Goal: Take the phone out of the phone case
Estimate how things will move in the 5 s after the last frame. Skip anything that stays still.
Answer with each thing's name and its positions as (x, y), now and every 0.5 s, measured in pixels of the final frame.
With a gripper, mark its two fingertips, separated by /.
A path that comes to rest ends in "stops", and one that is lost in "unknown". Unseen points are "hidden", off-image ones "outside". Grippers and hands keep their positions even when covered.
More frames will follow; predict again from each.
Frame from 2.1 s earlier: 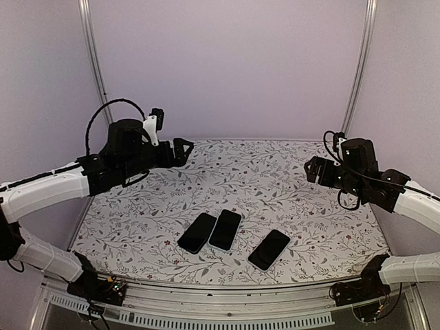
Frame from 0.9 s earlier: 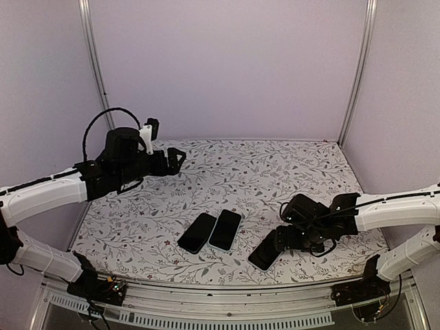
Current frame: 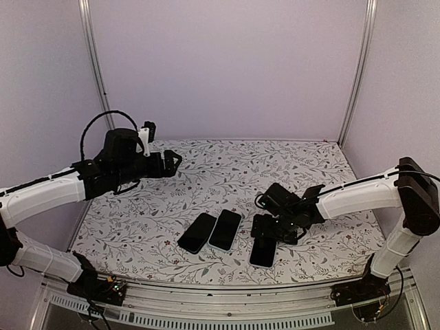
black smartphone: (264, 248) (264, 248) (264, 248) (264, 248) (267, 247) (271, 245) (269, 239) (264, 230) (262, 227) stops
lavender phone case: (264, 249) (264, 249) (264, 249) (264, 249) (267, 248) (271, 246) (269, 240) (264, 231) (262, 227) stops
robot's left gripper: (156, 160)/(181, 159) (159, 163)/(183, 162) (160, 165)/(183, 163) (163, 168)/(186, 167) (169, 173)/(191, 171) (183, 184)/(202, 178) (195, 191)/(210, 182) (211, 203)/(225, 191) (221, 207)/(233, 192) (220, 203)/(233, 189) (219, 199)/(232, 186)
robot's right gripper: (252, 232)/(279, 238) (248, 226)/(276, 225) (249, 244)/(279, 243) (248, 252)/(278, 251) (256, 256)/(284, 254) (267, 259)/(293, 254) (261, 253)/(285, 247) (254, 224)/(278, 220) (254, 214)/(270, 212) (251, 239)/(276, 229) (251, 237)/(275, 226)

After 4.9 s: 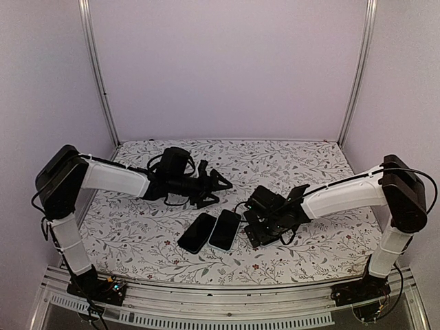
black smartphone: (262, 226) (262, 226) (261, 226) (259, 225) (261, 214) (258, 206) (254, 203) (252, 201) (246, 197) (232, 167) (230, 157)
lavender phone case: (262, 227) (262, 227) (261, 227) (259, 226) (261, 214) (258, 207) (254, 204) (252, 202) (246, 198) (232, 167) (230, 157)
robot's left gripper: (219, 200)/(232, 187) (219, 199)/(232, 186) (218, 201)/(231, 188) (219, 203)/(232, 189) (221, 203)/(233, 188) (232, 197)/(244, 183) (239, 195)/(248, 184) (245, 188)/(246, 187) (237, 185)/(238, 184) (225, 153)/(225, 151) (222, 140)/(221, 139)
robot's right gripper: (251, 238)/(274, 226) (252, 237)/(277, 225) (254, 238)/(274, 229) (254, 236)/(272, 227) (255, 223)/(275, 217) (249, 215)/(269, 210) (247, 213)/(267, 209) (243, 209)/(263, 206) (234, 195)/(258, 193) (242, 170)/(259, 171) (252, 161)/(261, 164)

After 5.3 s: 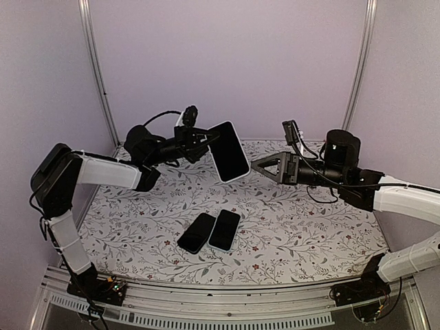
black smartphone: (228, 152) (227, 153) (228, 154) (231, 155) (235, 156) (238, 154) (241, 158) (242, 167) (242, 174) (237, 174) (234, 162)
lavender phone case: (228, 152) (227, 153) (228, 154) (231, 155) (235, 156) (238, 156) (241, 161) (242, 170) (242, 176) (237, 175) (234, 164)
robot's left gripper: (220, 137)/(219, 135) (219, 137)/(218, 136) (219, 138)/(218, 136) (221, 140)/(220, 139) (228, 139)/(227, 137) (227, 140)/(227, 138) (232, 146)/(232, 144) (237, 156)/(236, 154) (238, 159)/(238, 158) (231, 164)/(232, 150) (210, 167)/(213, 153)
robot's right gripper: (253, 165)/(259, 168) (248, 170)/(255, 174) (252, 174)/(258, 178) (251, 178)/(257, 183) (247, 177)/(249, 182) (245, 174)/(246, 175) (244, 179)/(248, 179) (247, 183)/(249, 185) (248, 186)/(248, 187) (243, 186)/(243, 187) (238, 173)/(239, 174)

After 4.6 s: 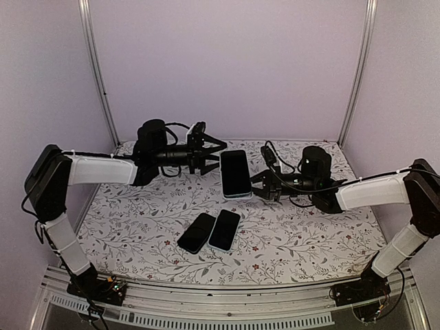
black smartphone: (236, 174) (234, 157) (233, 144) (230, 138) (227, 139) (227, 138) (228, 138) (228, 142) (229, 148) (223, 146) (217, 146)
lavender phone case: (236, 175) (234, 159) (233, 146) (230, 141) (227, 141) (227, 140) (228, 140) (228, 145) (234, 152) (260, 159) (282, 166)
robot's left gripper: (225, 161)/(226, 147) (208, 170)/(211, 155) (211, 171)/(211, 154) (226, 175)/(225, 157) (227, 166)/(224, 149) (223, 164)/(221, 148) (218, 156)/(218, 148) (217, 152)/(217, 151) (219, 159)/(219, 158) (216, 156)/(216, 155) (206, 157)/(207, 156)
robot's right gripper: (242, 185)/(242, 186) (239, 170)/(239, 170) (237, 154)/(238, 155) (234, 150)/(235, 151) (228, 152)/(229, 152) (227, 154)/(228, 154) (228, 153)/(229, 154) (226, 157)/(227, 157) (238, 163)/(239, 164) (254, 168)/(255, 168) (290, 171)/(292, 172)

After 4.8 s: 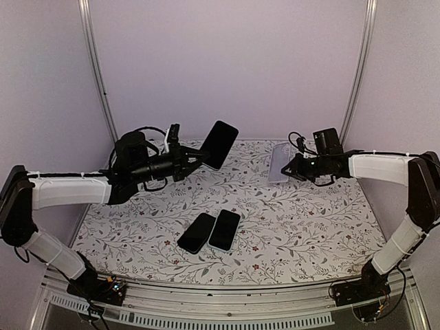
black smartphone: (219, 145) (214, 148) (209, 151) (199, 159) (186, 171) (183, 181) (183, 186) (183, 190) (185, 189) (187, 184) (189, 181)
lavender phone case: (280, 163) (287, 173) (294, 183) stops
robot's left gripper: (208, 156)/(208, 155) (202, 160)/(203, 159) (199, 161)/(200, 160) (190, 170)/(191, 169) (180, 177)/(180, 176) (178, 187)/(179, 186) (179, 191)/(180, 185) (178, 200)/(180, 192) (182, 201)/(184, 191) (187, 190)/(189, 180) (179, 196)/(187, 187)
robot's right gripper: (283, 171)/(284, 172) (298, 185)/(299, 185) (298, 187)/(306, 188) (300, 181)/(317, 183) (302, 160)/(322, 164) (308, 153)/(326, 158) (307, 155)/(324, 161) (305, 156)/(322, 162) (304, 159)/(321, 166) stops

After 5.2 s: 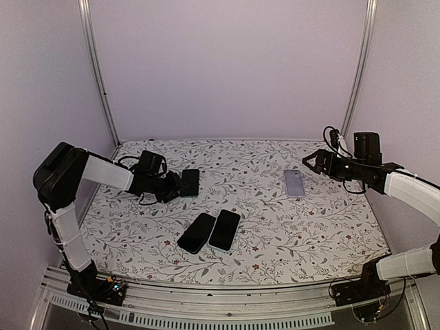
phone in light blue case: (224, 230) (224, 230) (224, 230) (224, 230) (224, 230) (224, 230) (225, 226) (227, 213) (234, 207) (236, 203) (234, 201)
robot's left gripper: (179, 195)/(188, 187) (180, 188)/(191, 183) (204, 198)/(218, 196) (221, 213)/(246, 219) (214, 212)/(240, 222) (216, 214)/(242, 224) (221, 214)/(240, 222) (221, 200)/(241, 204) (229, 189)/(249, 189) (229, 185)/(249, 184) (226, 183)/(244, 179)
robot's right gripper: (303, 161)/(320, 168) (287, 173)/(304, 179) (257, 201)/(276, 205) (273, 190)/(294, 197) (278, 191)/(300, 198) (279, 191)/(300, 197) (277, 193)/(298, 199) (271, 198)/(289, 203) (247, 210)/(264, 212) (237, 208)/(247, 210) (237, 206)/(239, 206)

